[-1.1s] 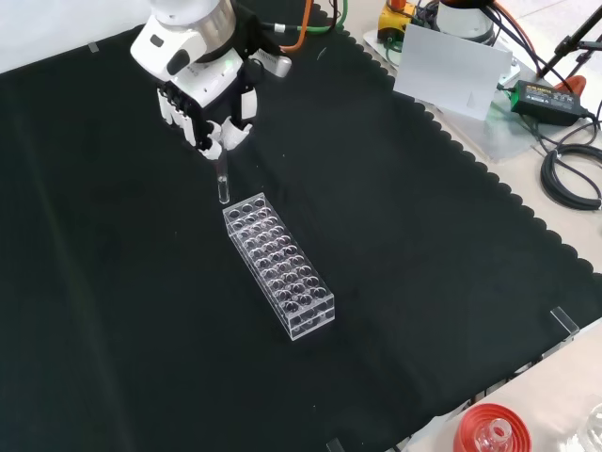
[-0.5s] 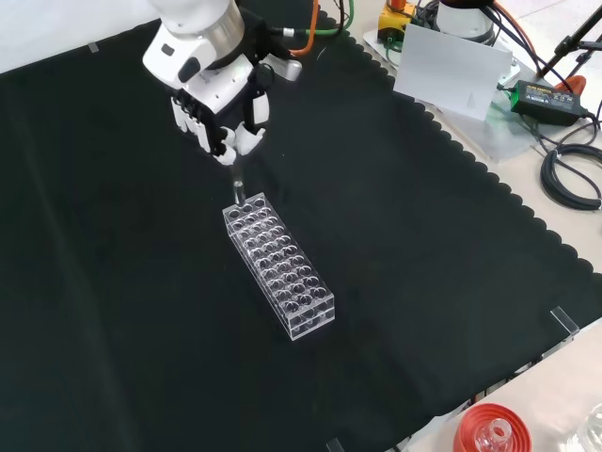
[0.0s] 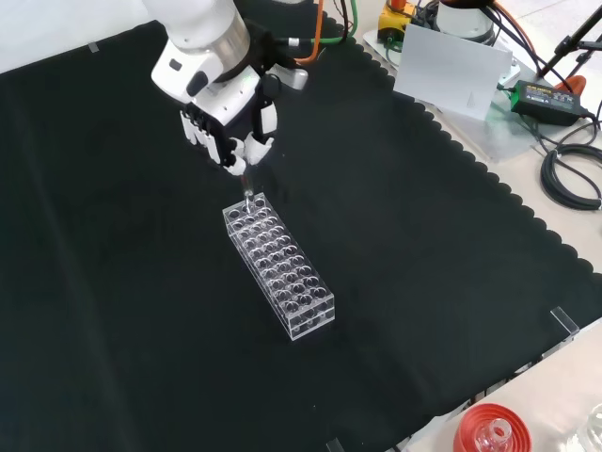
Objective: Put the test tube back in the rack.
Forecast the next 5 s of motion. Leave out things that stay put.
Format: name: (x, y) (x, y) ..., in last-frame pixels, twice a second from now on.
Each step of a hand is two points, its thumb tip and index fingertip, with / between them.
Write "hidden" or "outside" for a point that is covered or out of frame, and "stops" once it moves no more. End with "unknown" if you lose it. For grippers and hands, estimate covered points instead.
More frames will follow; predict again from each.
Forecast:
clear test tube: (246, 186) (248, 201) (246, 203) (242, 201) (243, 202) (243, 204) (244, 205) (240, 203) (239, 205) (245, 214) (244, 217)
white five-fingered robot hand: (250, 160)/(239, 170) (252, 175)/(241, 186) (250, 178)/(239, 189) (245, 177)/(232, 188) (245, 179)/(233, 190) (246, 181)/(234, 192) (246, 183)/(234, 194) (242, 182)/(230, 193) (241, 184)/(229, 195) (248, 191)/(237, 202) (247, 194)/(236, 205)

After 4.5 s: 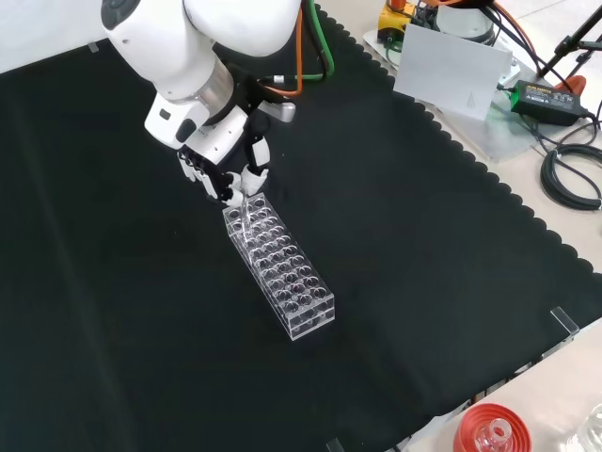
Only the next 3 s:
clear test tube: (245, 214) (244, 217) (244, 220) (244, 223) (248, 228) (252, 233) (255, 236)
white five-fingered robot hand: (248, 191)/(237, 202) (247, 194)/(236, 205) (246, 197)/(236, 208) (245, 200)/(235, 212) (251, 205)/(241, 218) (256, 211)/(246, 224) (260, 216)/(250, 229)

